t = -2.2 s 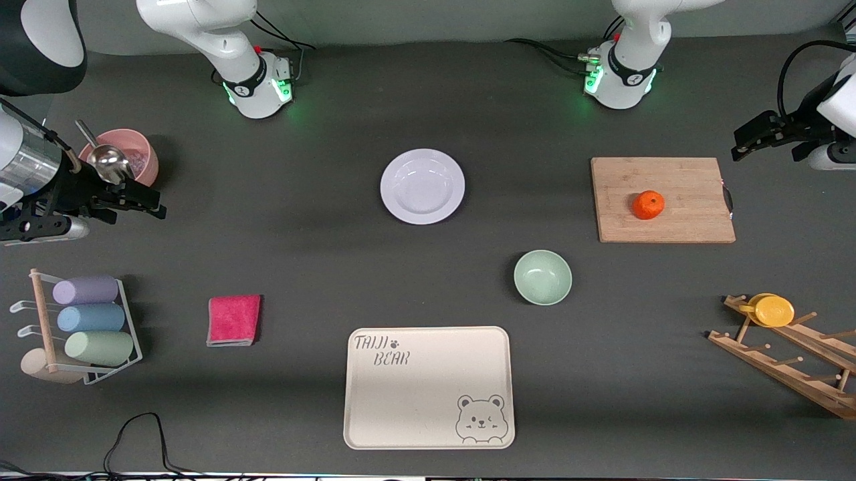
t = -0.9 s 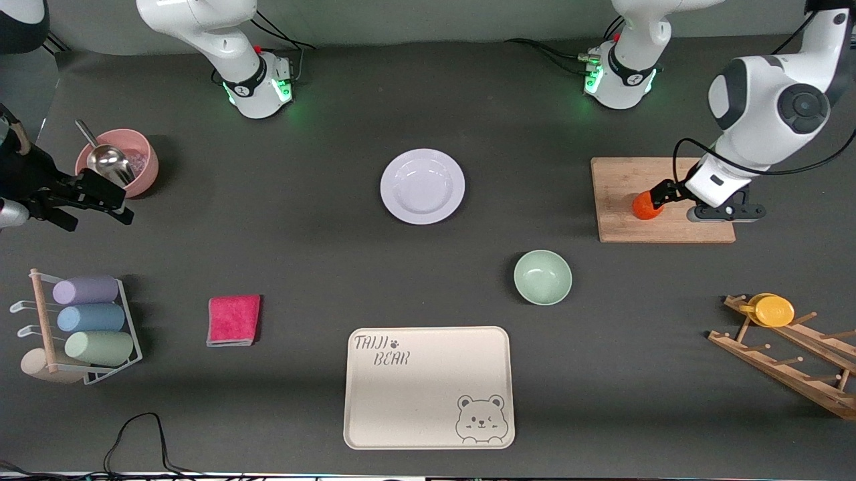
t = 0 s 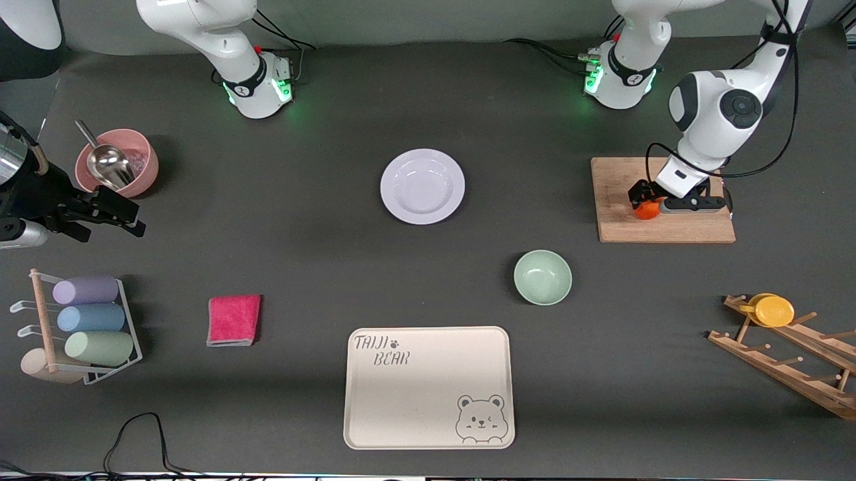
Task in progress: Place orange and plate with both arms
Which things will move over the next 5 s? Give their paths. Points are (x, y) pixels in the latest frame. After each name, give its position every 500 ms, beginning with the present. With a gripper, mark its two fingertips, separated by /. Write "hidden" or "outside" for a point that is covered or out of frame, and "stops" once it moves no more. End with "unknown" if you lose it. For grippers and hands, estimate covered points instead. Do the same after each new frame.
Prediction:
orange: (649, 204) (646, 207) (646, 206) (647, 194) (582, 184) (517, 174) (452, 164) (441, 178) (431, 191) stops
robot's left gripper: (635, 207)/(670, 206) (628, 210)/(661, 210) (631, 211)/(656, 211) (632, 195)/(661, 197) (606, 154)/(640, 156) (500, 148)/(532, 146) (438, 169)/(466, 162) (420, 191)/(445, 182) (418, 197)/(441, 187) (415, 200)/(438, 189) (421, 211)/(453, 198)
robot's right gripper: (91, 237)/(141, 232) (94, 243)/(144, 239) (97, 251)/(147, 247) (106, 251)/(155, 246) (176, 251)/(208, 247) (224, 253)/(245, 253) (238, 265)/(251, 264) (250, 264)/(251, 262) (270, 244)/(260, 235) (290, 217)/(275, 208) (310, 196)/(299, 185)

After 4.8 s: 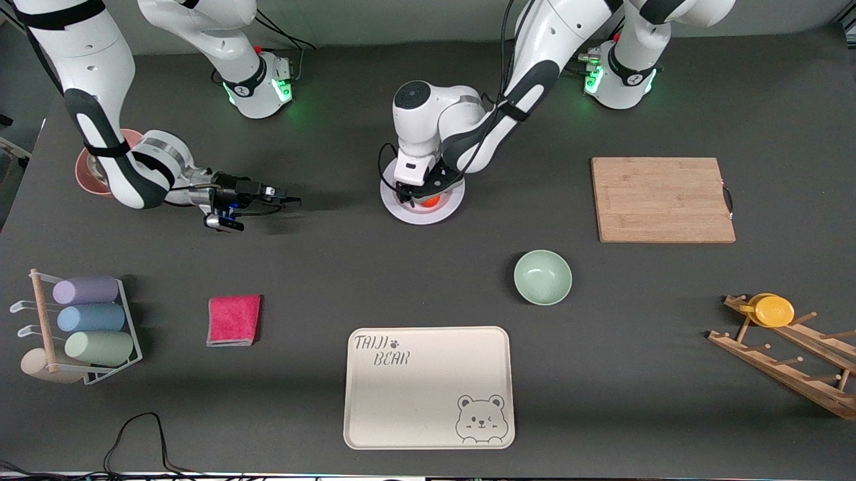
white plate: (423, 186) (423, 186) (423, 186) (423, 186) (423, 186) (423, 186) (423, 185) (423, 183) (424, 187) (425, 193) (419, 207)
robot's left gripper: (412, 204)/(442, 190) (436, 219)/(472, 206) (531, 213)/(576, 206) (652, 194)/(704, 188) (707, 185)/(761, 185) (701, 187)/(755, 187) (719, 170)/(777, 174) (726, 170)/(785, 174) (727, 175)/(786, 180) (740, 175)/(800, 179) (742, 182)/(801, 182)
robot's right gripper: (301, 202)/(288, 194) (319, 195)/(310, 182) (354, 197)/(347, 181) (371, 203)/(368, 186) (380, 203)/(379, 185) (386, 204)/(386, 186) (390, 202)/(391, 189) (390, 199)/(390, 198) (389, 203)/(390, 202) (391, 207)/(391, 206) (384, 222)/(384, 221)

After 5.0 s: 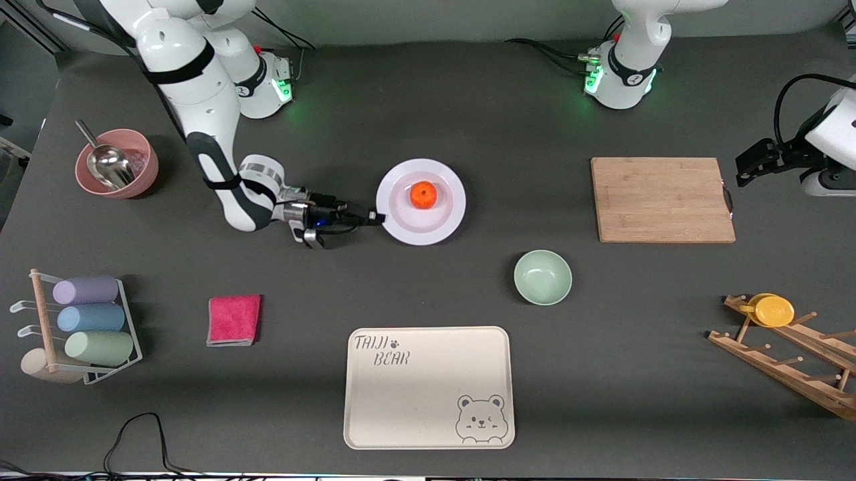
orange: (423, 195) (418, 246) (414, 298) (422, 351) (424, 361) stops
white plate: (420, 202) (415, 253) (411, 305) (418, 357) (420, 367) stops
robot's right gripper: (386, 218)/(386, 218) (374, 264)/(374, 264) (363, 327)/(363, 327) (372, 375)/(372, 375) (377, 382)/(377, 382) (380, 381)/(381, 381) (375, 382)/(378, 381) (353, 391)/(361, 387) (306, 369)/(333, 365) (239, 304)/(277, 295) (183, 249)/(226, 243)

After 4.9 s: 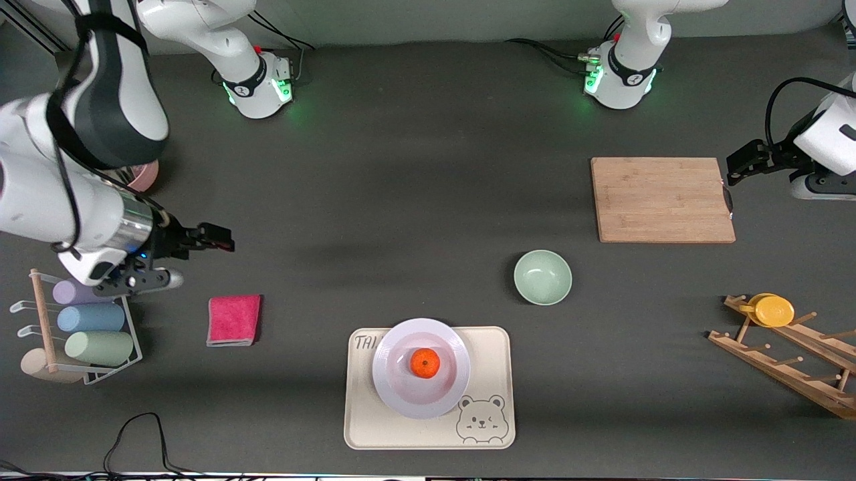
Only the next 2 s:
robot's right gripper: (188, 254)/(230, 247) (129, 225)/(174, 222) (124, 211)/(172, 207) (113, 181)/(161, 180) (109, 179)/(155, 178)

